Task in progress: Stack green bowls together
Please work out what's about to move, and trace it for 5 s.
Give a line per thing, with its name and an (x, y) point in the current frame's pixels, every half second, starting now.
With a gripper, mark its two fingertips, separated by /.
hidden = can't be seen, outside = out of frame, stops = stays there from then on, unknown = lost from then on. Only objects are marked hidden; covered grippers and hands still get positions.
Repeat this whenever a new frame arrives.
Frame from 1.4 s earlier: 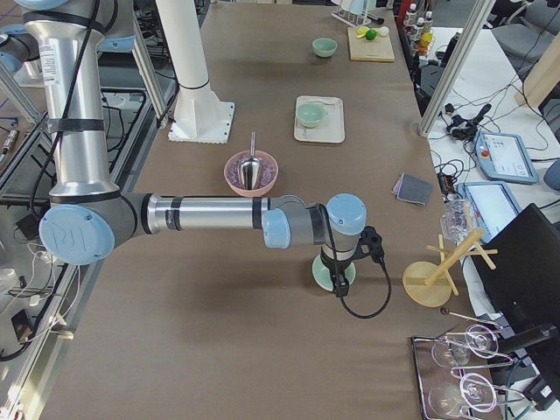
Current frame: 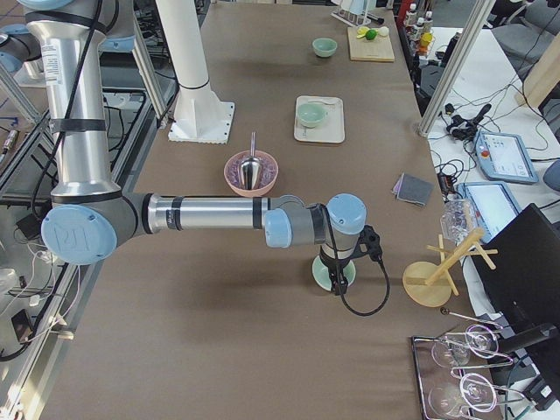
green bowl: (333, 272) (333, 272) (333, 272) (333, 272) (334, 269) (339, 243) (345, 216) (350, 189) (339, 141) (328, 125) (318, 112)
robot's left gripper: outside outside outside outside outside outside outside/(307, 5) (314, 16)/(313, 23) (319, 29)/(319, 36) (321, 36)/(321, 42) (322, 42)/(322, 42)
robot's right gripper: (325, 259)/(334, 288) (325, 260)/(333, 289) (330, 269)/(339, 297) (341, 269)/(348, 296) (337, 272)/(341, 298) (336, 283)/(337, 293) (348, 260)/(348, 261) (346, 202)/(346, 203) (334, 154)/(334, 155) (324, 131)/(323, 131) (314, 117)/(314, 118)

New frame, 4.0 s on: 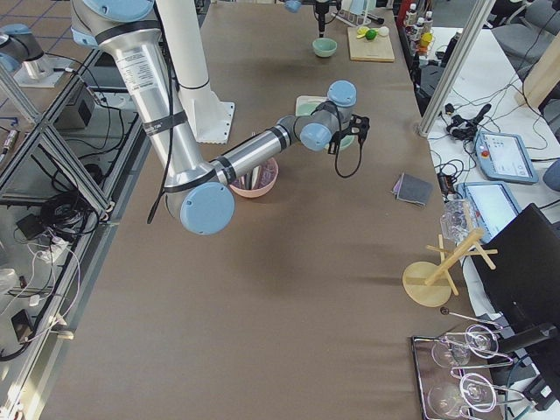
green bowl: (338, 137) (328, 124) (317, 111) (312, 106) (311, 110) stops
green bowl: (325, 47) (325, 47) (325, 47) (325, 46) (325, 45) (329, 52) (326, 68) (314, 91) (313, 98) (311, 104) (311, 107)
robot's left gripper: (319, 29)/(319, 37) (321, 37)/(321, 42) (321, 42)/(321, 42) (321, 42)/(321, 42) (321, 40)/(322, 40) (323, 40)/(324, 40) (321, 62)/(322, 62) (310, 85)/(310, 85) (303, 92)/(303, 93) (304, 94)/(304, 94) (305, 92)/(308, 95)
robot's right gripper: (333, 151)/(333, 152) (323, 130)/(323, 130) (313, 116)/(313, 117) (305, 109)/(304, 110) (307, 110)/(307, 110) (308, 107)/(305, 115) (317, 106)/(310, 124) (333, 137)/(328, 158) (334, 159)/(331, 182) stops

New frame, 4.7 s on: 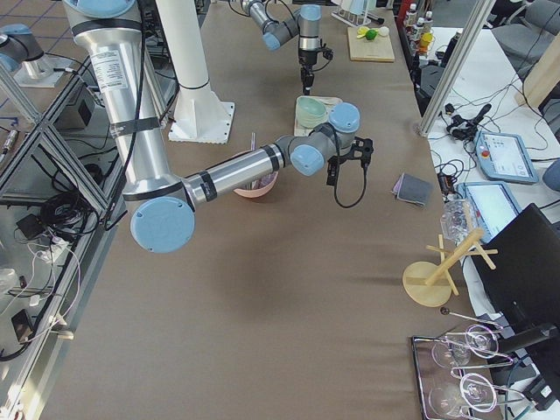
robot's left gripper: (304, 94)/(305, 95) (309, 85)/(314, 90) (321, 57)/(322, 63) (317, 20)/(313, 27) outside/(308, 0) outside outside outside outside stops
robot's right gripper: (334, 159)/(330, 182) (333, 162)/(330, 185) (331, 188)/(330, 212) (332, 235)/(337, 263) (332, 268)/(339, 297) (342, 264)/(350, 293) (348, 257)/(355, 287) (353, 251)/(359, 281) stops

